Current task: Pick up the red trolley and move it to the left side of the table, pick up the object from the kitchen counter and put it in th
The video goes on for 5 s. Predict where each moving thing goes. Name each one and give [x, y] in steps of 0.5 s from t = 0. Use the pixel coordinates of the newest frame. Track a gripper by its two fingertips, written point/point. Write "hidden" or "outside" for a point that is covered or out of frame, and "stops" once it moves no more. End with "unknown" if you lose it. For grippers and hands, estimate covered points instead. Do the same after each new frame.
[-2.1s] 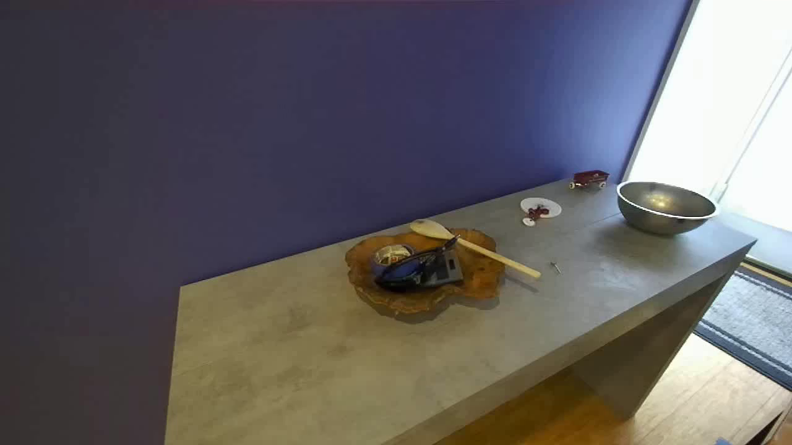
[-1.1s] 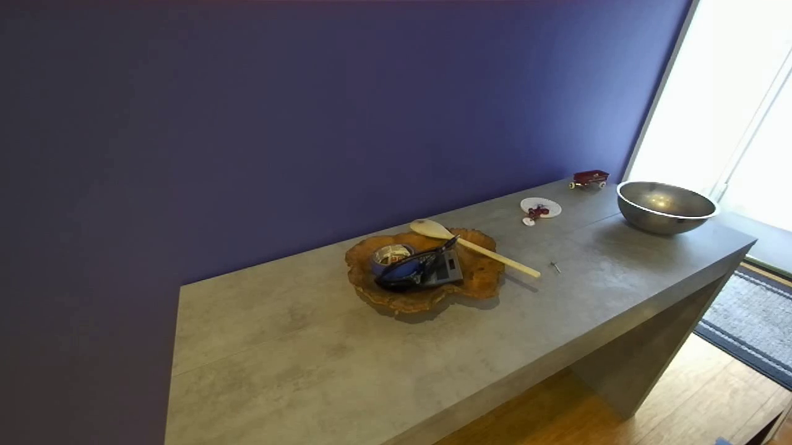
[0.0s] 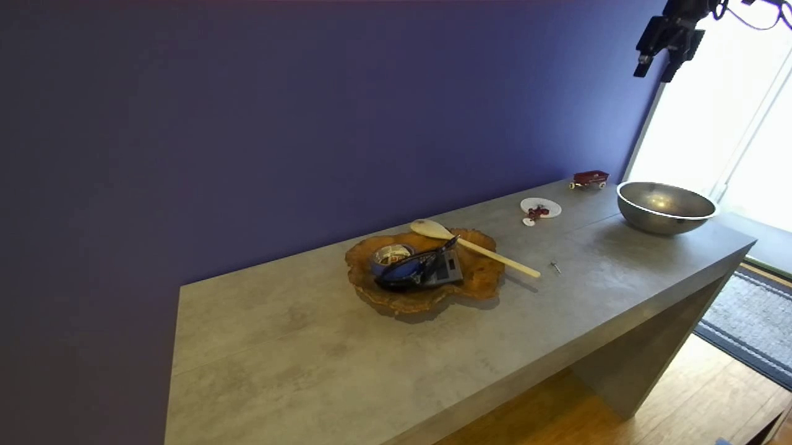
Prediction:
gripper: [666, 82]/[641, 77] [667, 102]/[635, 99] [640, 139]/[602, 133] [616, 158]/[582, 148] [611, 163]/[578, 152] [618, 164]/[586, 154] [623, 175]/[591, 166] [613, 177]/[583, 167] [605, 179]/[577, 169] [598, 182]/[582, 176] [600, 173]/[583, 167]

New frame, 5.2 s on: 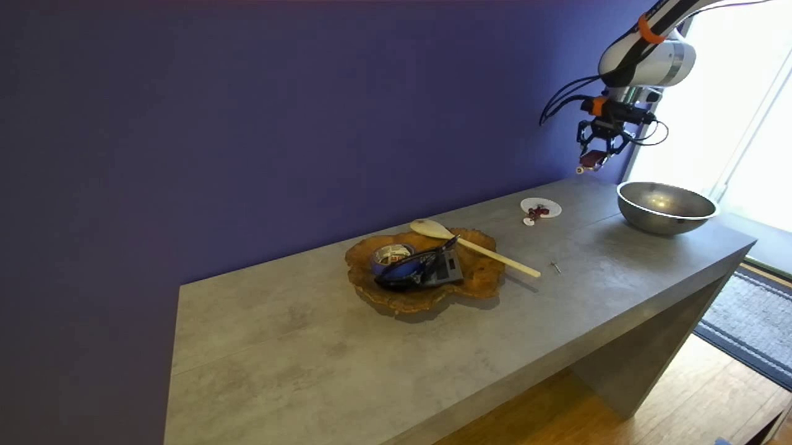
red toy trolley: [592, 161] [599, 164] [606, 167] [602, 171] [594, 192] [585, 213] [577, 231] stops
gripper: [602, 164]/[584, 158] [610, 164]/[590, 160] [613, 167]/[593, 165] [607, 171]/[588, 170] [605, 201]/[591, 206] [595, 217]/[586, 226] [578, 227]/[570, 237] [575, 224]/[566, 234] [579, 212]/[559, 223] [587, 205]/[562, 215] [602, 221]/[575, 233]

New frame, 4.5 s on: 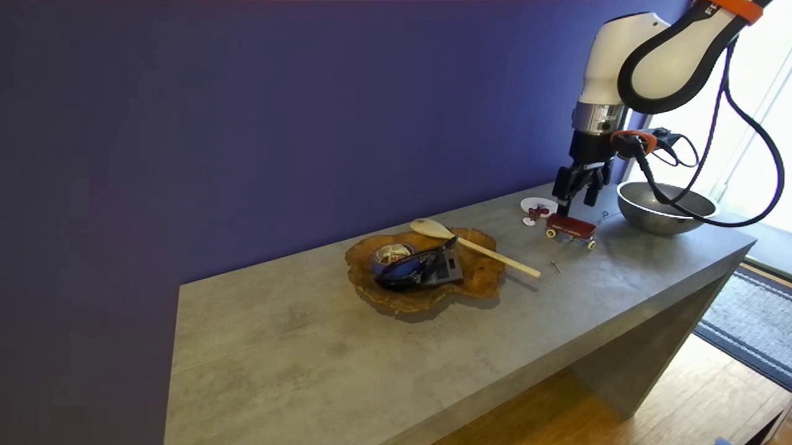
small metal screw: [556, 266] [556, 266] [556, 266] [556, 266] [556, 266] [555, 266] [554, 265] [554, 260] [569, 229] [582, 213] [580, 215]
gripper: [588, 205]/[563, 215] [603, 223]/[576, 235] [602, 241]/[573, 251] [583, 250]/[552, 257] [575, 255]/[545, 261] [565, 261]/[541, 266] [557, 266]/[550, 268] [554, 262]/[552, 263] [566, 230]/[563, 231] [582, 209]/[580, 210] [586, 210]/[585, 212]

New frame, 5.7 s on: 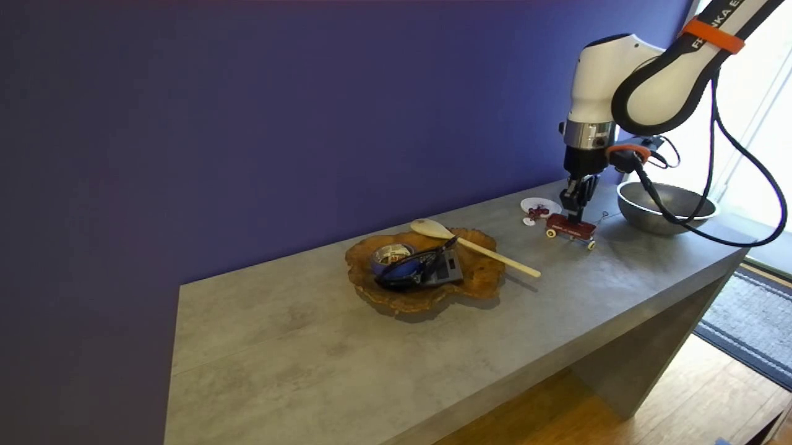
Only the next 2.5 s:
gripper: [575, 221]/[573, 222] [569, 221]/[567, 223] [573, 217]/[565, 224] [581, 198]/[563, 213] [608, 179]/[575, 187] [625, 168]/[586, 174]

